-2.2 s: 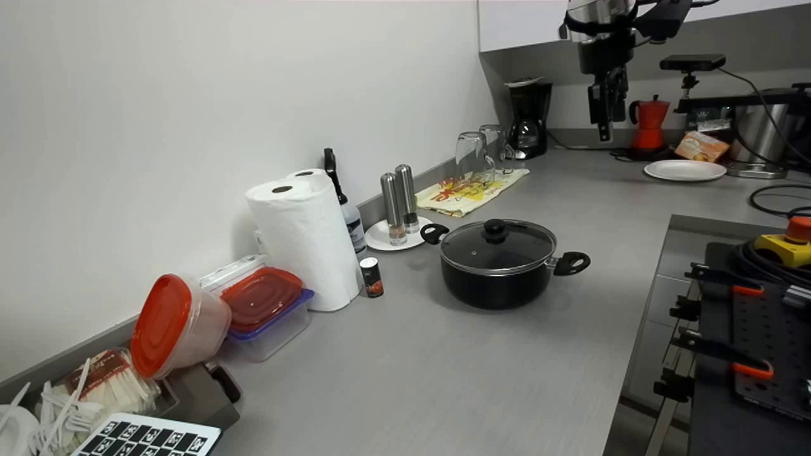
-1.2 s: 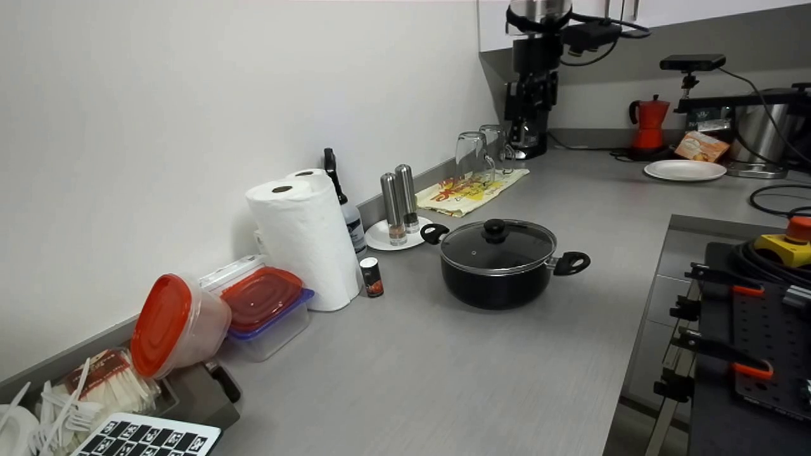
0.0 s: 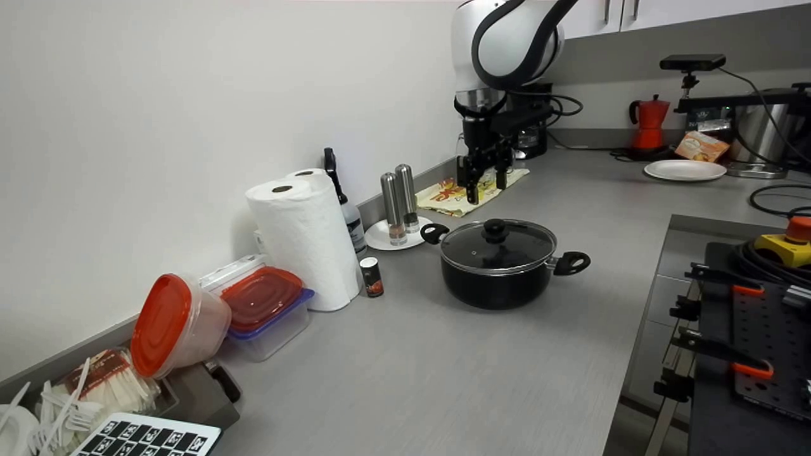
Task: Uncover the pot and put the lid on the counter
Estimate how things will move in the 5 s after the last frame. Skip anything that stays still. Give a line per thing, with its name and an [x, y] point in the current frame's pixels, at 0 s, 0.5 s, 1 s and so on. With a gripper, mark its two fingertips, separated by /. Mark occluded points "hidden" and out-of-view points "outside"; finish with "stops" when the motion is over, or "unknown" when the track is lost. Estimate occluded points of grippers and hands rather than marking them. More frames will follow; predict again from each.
glass pot lid with black knob: [498, 246] [498, 246] [498, 246] [498, 246] [498, 246] [498, 246] [498, 246] [498, 246] [498, 245] [489, 241] [467, 230]
gripper: [500, 190]/[475, 205] [504, 197]/[479, 212] [503, 196]/[478, 212] [510, 203]/[485, 219] [513, 211]/[489, 228] [500, 205]/[475, 221] [500, 208]/[476, 225] [506, 218]/[483, 235] [503, 226]/[489, 237] [502, 226]/[489, 235] [484, 206]/[471, 215]

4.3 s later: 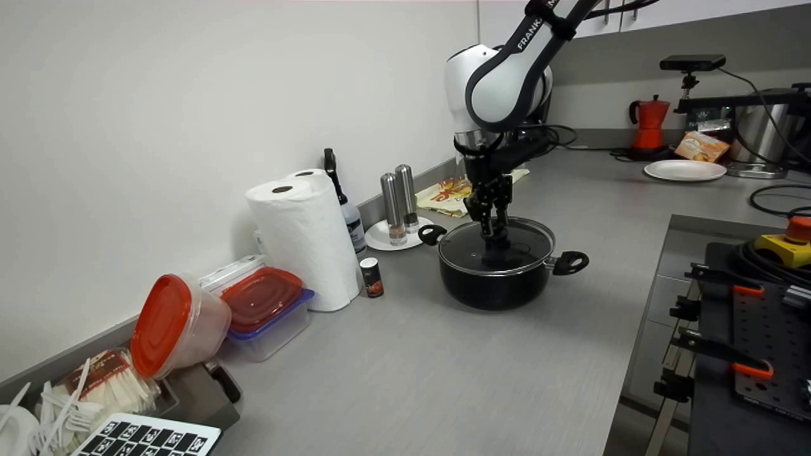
glass pot lid with black knob: [497, 244] [474, 234] [452, 223] [430, 216] [423, 267] [423, 326] [395, 366] [372, 388] [370, 394] [370, 395] [380, 399]
gripper: [502, 226]/[489, 236] [494, 220]/[482, 229] [466, 179]/[454, 188] [437, 189]/[425, 200] [425, 229]/[416, 245] [427, 287]/[420, 311] [400, 325]/[393, 353] [377, 347]/[368, 376] [374, 360]/[365, 388] [373, 362]/[361, 389] [383, 368]/[370, 394]

